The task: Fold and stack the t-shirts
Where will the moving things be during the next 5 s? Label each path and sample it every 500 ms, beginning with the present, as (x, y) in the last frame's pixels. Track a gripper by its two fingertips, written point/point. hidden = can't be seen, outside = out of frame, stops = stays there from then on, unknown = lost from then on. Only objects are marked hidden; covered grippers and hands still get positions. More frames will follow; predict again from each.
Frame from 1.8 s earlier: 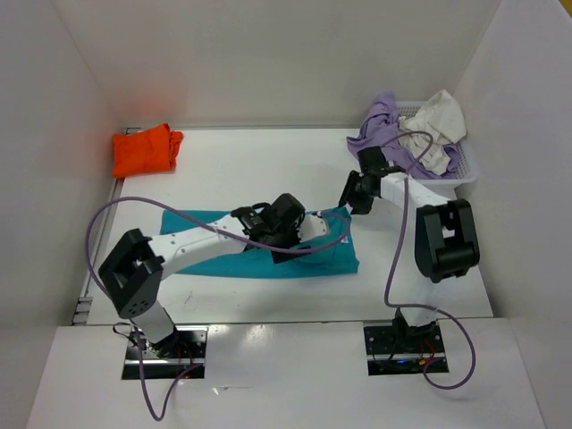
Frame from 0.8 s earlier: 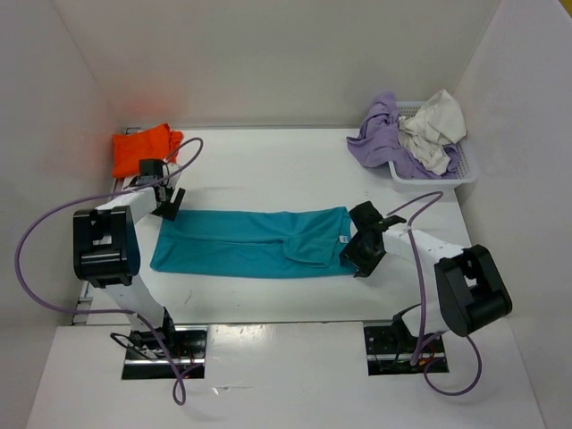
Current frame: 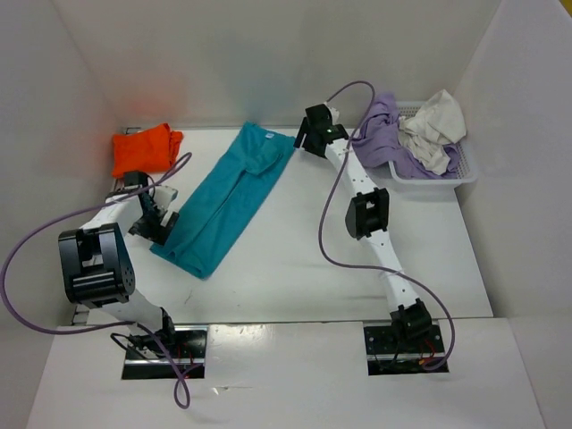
teal t-shirt: (226, 201) (221, 198) (223, 198) (222, 198) (233, 207) (252, 222) stops
left gripper: (162, 244)/(143, 235) (165, 246)/(145, 236) (163, 246)/(143, 238) (161, 244)/(147, 238) (173, 250)/(165, 240) (193, 261)/(189, 243) (209, 277)/(202, 263) (225, 294)/(213, 285) (233, 304)/(220, 297) (230, 304)/(220, 298) (228, 302)/(222, 298)
right gripper: (296, 147)/(307, 151) (267, 162)/(286, 162) (212, 250)/(233, 249) (209, 267)/(221, 267) (239, 281)/(249, 282) (286, 300)/(305, 303) (288, 301)/(308, 303) (285, 301)/(304, 302) (281, 299)/(300, 300) (280, 297)/(294, 298) (283, 297)/(289, 297)

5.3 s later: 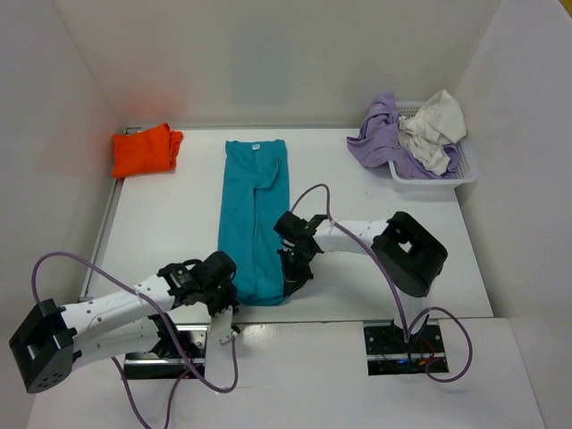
teal t-shirt: (254, 223) (254, 202) (255, 191) (255, 189) (255, 189) (255, 189) (255, 189) (255, 191) (259, 217) (263, 248) (263, 255)
left gripper: (229, 299)/(224, 297) (223, 241)/(219, 238) (225, 209)/(222, 206) (225, 200)/(225, 190) (216, 198)/(217, 179) (214, 240)/(220, 221) (218, 241)/(223, 227) (221, 241)/(224, 234) (222, 260)/(226, 256) (221, 271)/(224, 268) (215, 244)/(218, 242)
right gripper: (285, 296)/(289, 295) (282, 231)/(286, 230) (284, 198)/(288, 197) (281, 187)/(290, 189) (288, 187)/(301, 191) (285, 225)/(302, 228) (278, 228)/(293, 232) (282, 235)/(288, 237) (286, 264)/(290, 264) (291, 284)/(295, 283) (297, 259)/(300, 259)

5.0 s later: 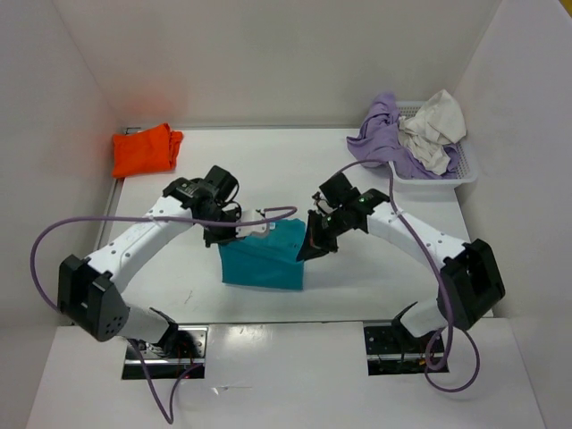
teal t-shirt: (263, 255) (266, 242) (269, 234) (270, 232) (270, 232) (271, 231) (271, 230) (280, 233) (273, 230) (211, 178) (190, 155)
left gripper: (214, 244)/(218, 242) (224, 224)/(228, 222) (231, 211)/(243, 204) (231, 199)/(246, 193) (235, 202)/(249, 199) (231, 210)/(246, 213) (228, 220)/(247, 228) (246, 230)/(257, 234) (244, 228)/(248, 229) (184, 168)/(189, 169) (170, 143)/(174, 144)
right gripper: (297, 259)/(300, 259) (300, 237)/(304, 237) (297, 201)/(307, 206) (291, 197)/(307, 203) (295, 211)/(305, 214) (303, 212)/(308, 214) (307, 205)/(311, 207) (313, 204)/(317, 206) (326, 205)/(331, 206) (336, 202)/(341, 205) (338, 205)/(343, 207)

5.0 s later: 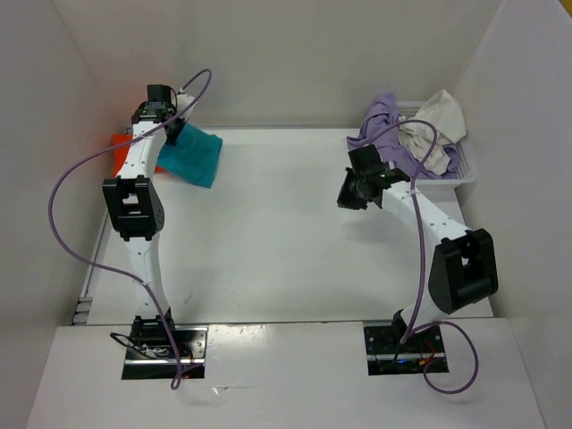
teal t-shirt: (189, 155) (159, 141) (156, 145) (153, 147) stops
purple t-shirt: (393, 145) (393, 145) (393, 145) (393, 145) (393, 145) (393, 145) (393, 145) (387, 150) (362, 171) (336, 193) (276, 217)
cream-white t-shirt: (433, 131) (433, 131) (433, 131) (433, 131) (433, 131) (433, 131) (433, 131) (432, 131) (427, 135) (422, 139) (422, 139)
left gripper: (170, 143)/(174, 144) (137, 132)/(142, 132) (127, 141)/(132, 142) (123, 143)/(131, 144) (131, 136)/(154, 139) (222, 164)/(246, 157) (265, 229)/(278, 232) (252, 215)/(265, 218) (213, 189)/(228, 195) (174, 164)/(191, 173) (175, 180)/(191, 189)
right gripper: (338, 205)/(343, 207) (338, 208)/(343, 211) (337, 209)/(342, 212) (333, 206)/(339, 208) (341, 189)/(352, 193) (383, 140)/(399, 149) (380, 118)/(394, 125) (382, 121)/(387, 125) (362, 81)/(367, 86) (342, 43)/(348, 49) (308, 141)/(330, 144)

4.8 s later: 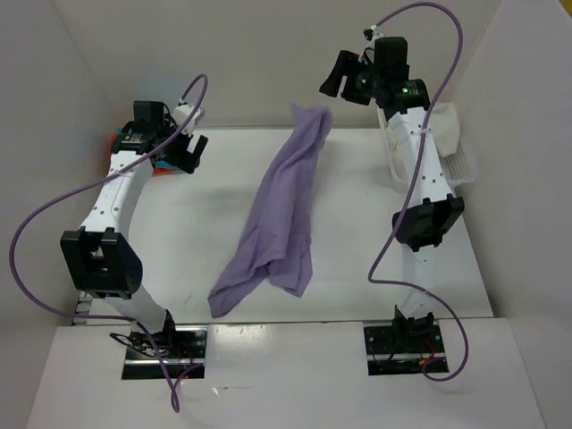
purple t-shirt: (278, 219) (274, 214) (273, 214) (275, 211) (278, 209) (285, 206) (291, 205) (296, 199) (287, 196) (225, 223) (185, 244)
left gripper: (174, 164)/(191, 173) (176, 205)/(191, 214) (198, 268)/(211, 280) (201, 271)/(212, 284) (211, 275)/(219, 291) (219, 274)/(224, 291) (219, 276)/(224, 291) (213, 265)/(218, 274) (158, 195)/(162, 198) (85, 127)/(90, 129) (113, 152)/(117, 155)
right gripper: (321, 90)/(344, 98) (288, 218)/(310, 213) (290, 291)/(316, 289) (308, 273)/(318, 272) (340, 243)/(344, 245) (375, 213)/(379, 216) (391, 202)/(395, 205) (401, 192)/(405, 194) outside outside outside

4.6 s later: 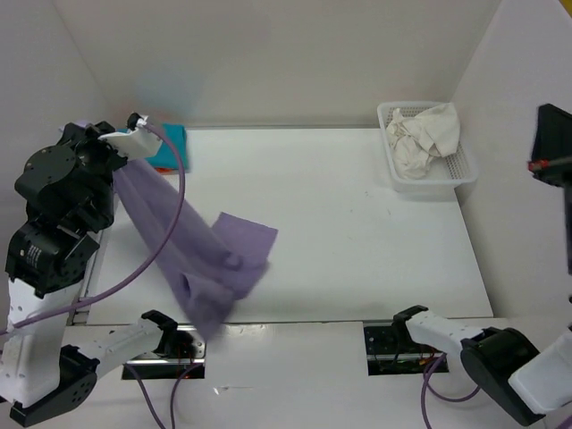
purple t-shirt: (192, 241) (184, 245) (177, 248) (177, 248) (181, 249) (188, 248) (217, 235) (247, 223) (265, 214) stops
left gripper: (76, 126)/(81, 129) (121, 159)/(126, 161) (158, 186)/(163, 187) (152, 183)/(156, 185) (159, 196)/(163, 198) (165, 208)/(169, 209) (171, 211)/(175, 212) (176, 214)/(180, 215) (179, 216)/(182, 217) (175, 216)/(179, 217) (174, 217)/(178, 219)
right gripper: outside outside (237, 228)/(253, 226) (238, 250)/(243, 249) (237, 255)/(248, 251) (238, 259)/(254, 251) (245, 248)/(263, 242) (253, 237)/(272, 232) (262, 240)/(282, 237) (289, 241)/(306, 241) (322, 234)/(330, 236)

